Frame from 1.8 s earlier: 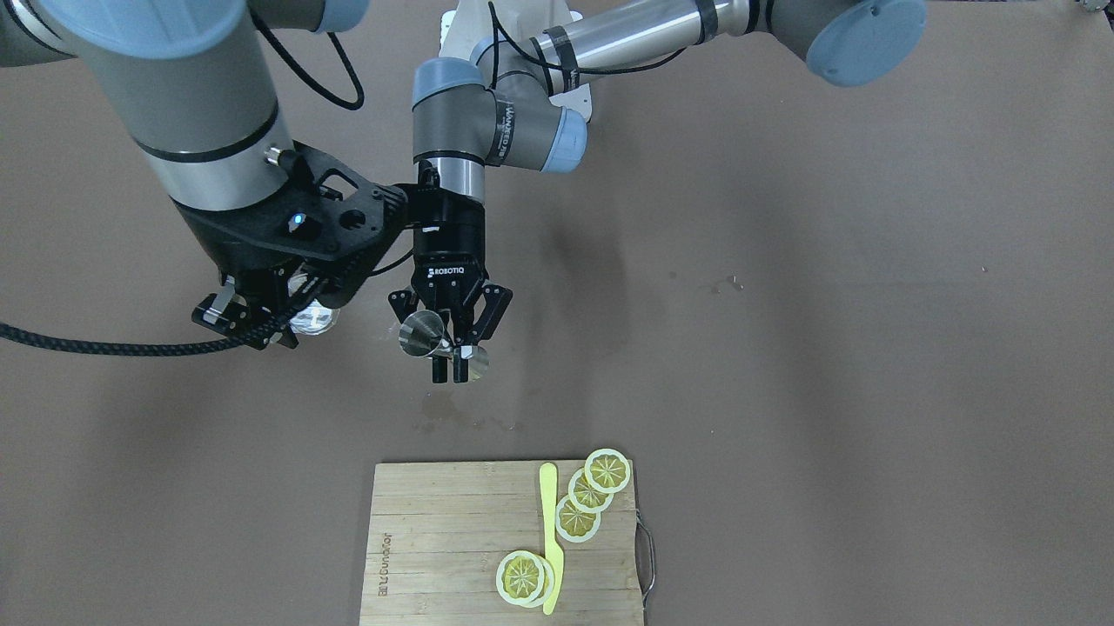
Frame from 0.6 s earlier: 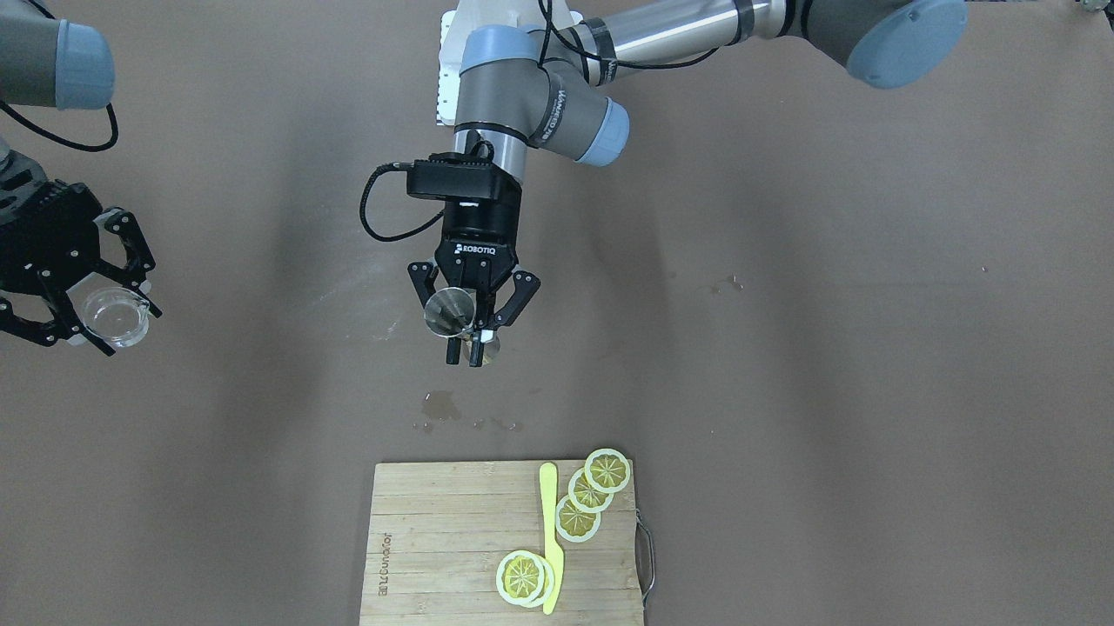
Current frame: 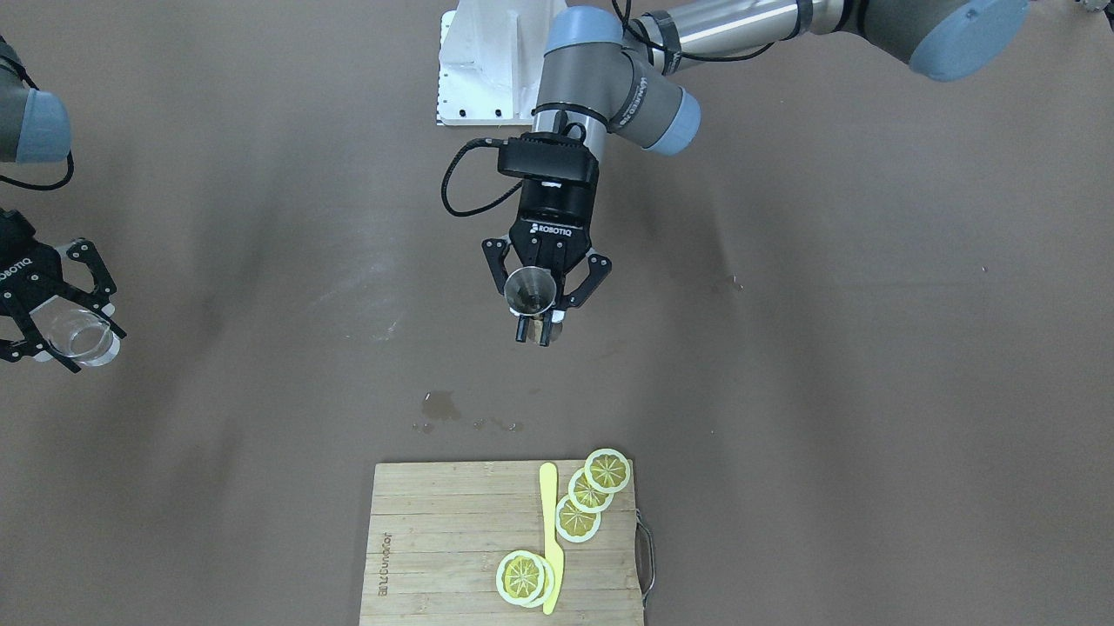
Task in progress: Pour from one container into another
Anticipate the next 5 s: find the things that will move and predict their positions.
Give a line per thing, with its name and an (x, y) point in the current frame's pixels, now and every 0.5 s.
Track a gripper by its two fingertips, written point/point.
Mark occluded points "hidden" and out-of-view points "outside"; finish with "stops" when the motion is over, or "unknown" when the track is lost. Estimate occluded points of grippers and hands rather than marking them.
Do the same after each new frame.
small clear glass cup: (80, 337) (86, 364) (137, 371) (184, 374) (198, 372) (213, 371) (220, 373) (219, 379) (216, 383) (214, 388) (213, 392)
steel jigger: (531, 303) (637, 290) (729, 291) (797, 296) (790, 308) (782, 320) (764, 316) (739, 296) (730, 291) (722, 286) (714, 282)
robot's left gripper: (542, 349)/(523, 345) (637, 332)/(618, 328) (734, 336)/(716, 332) (797, 335)/(780, 331) (795, 349)/(779, 345) (781, 361)/(766, 358) (764, 351)/(749, 348) (735, 328)/(720, 325) (724, 319)/(709, 316) (717, 314)/(703, 311) (715, 313)/(700, 311)
robot's right gripper: (117, 339)/(77, 369) (114, 369)/(75, 397) (189, 380)/(154, 406) (220, 379)/(187, 404) (248, 378)/(218, 402) (251, 376)/(220, 400) (247, 375)/(216, 399) (242, 384)/(210, 406) (234, 395)/(200, 414) stops

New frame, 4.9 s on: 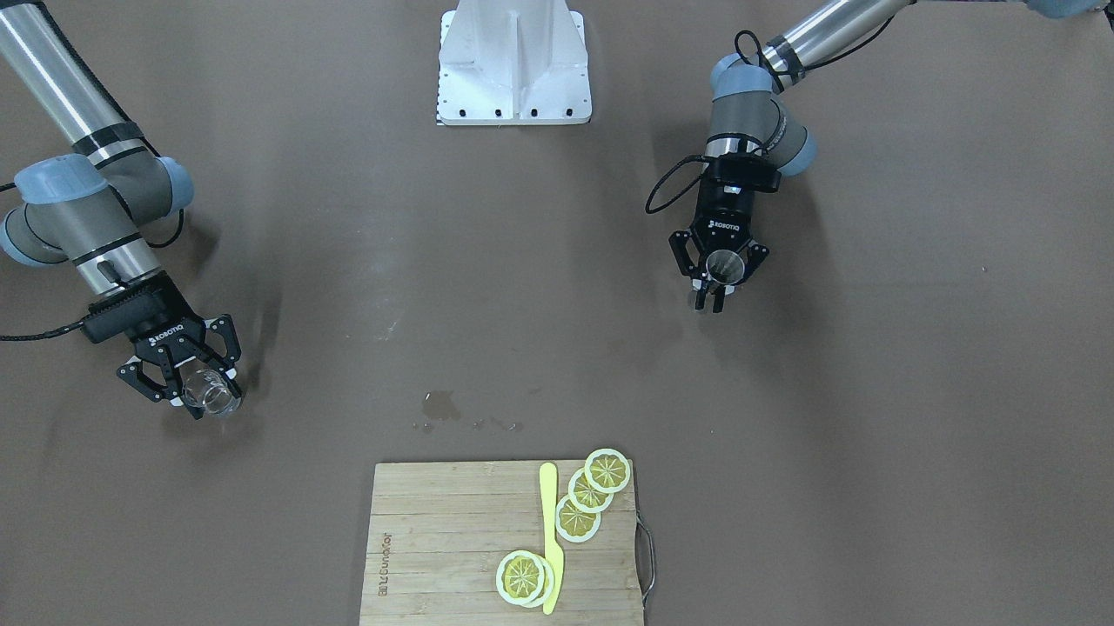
steel jigger: (715, 282) (711, 284) (707, 286) (704, 288) (702, 289) stops
robot's right gripper: (234, 399)/(199, 417) (253, 378)/(192, 411) (231, 339)/(169, 374) (185, 272)/(129, 312) (114, 263)/(58, 306) (81, 278)/(24, 326) (8, 278)/outside outside outside outside outside

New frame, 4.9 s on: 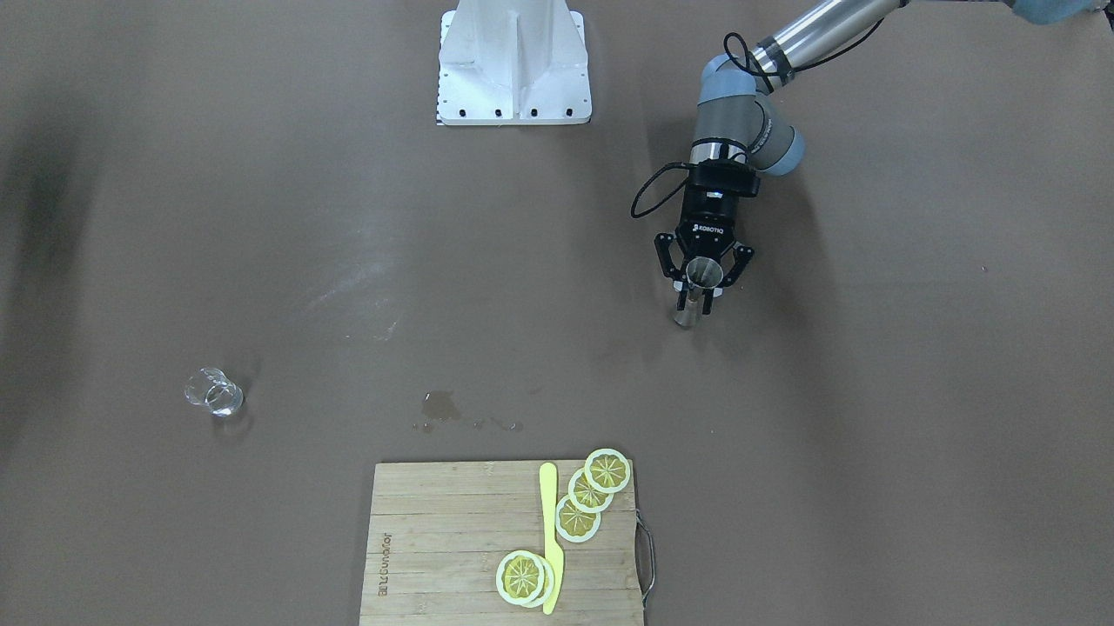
robot's left gripper: (704, 316)/(682, 312) (706, 315)/(679, 310) (710, 314)/(676, 308) (714, 313)/(671, 306) (725, 308)/(664, 298) (731, 304)/(669, 294) (733, 276)/(671, 266) (714, 235)/(654, 225) (720, 207)/(659, 195) (714, 188)/(651, 175) (696, 192)/(630, 178)

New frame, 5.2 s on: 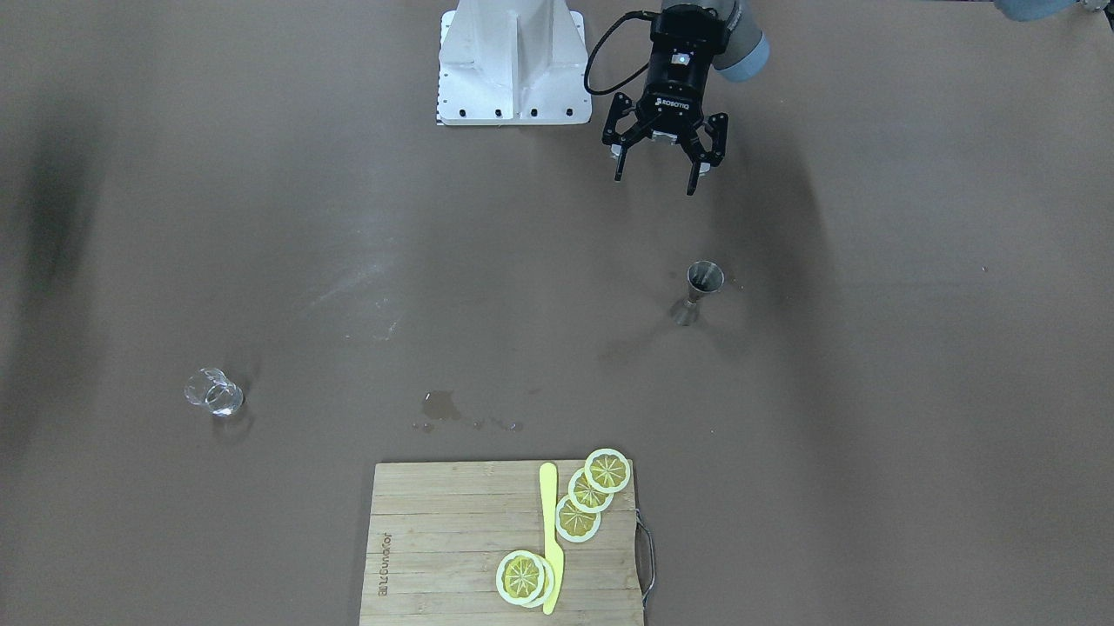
robot's left gripper: (689, 194)/(622, 180) (672, 204)/(603, 192) (673, 220)/(602, 207) (672, 236)/(601, 224) (679, 259)/(607, 244) (724, 290)/(649, 271) (800, 305)/(720, 288) (913, 318)/(835, 300) (1078, 299)/(1002, 285) outside/(1103, 219) outside

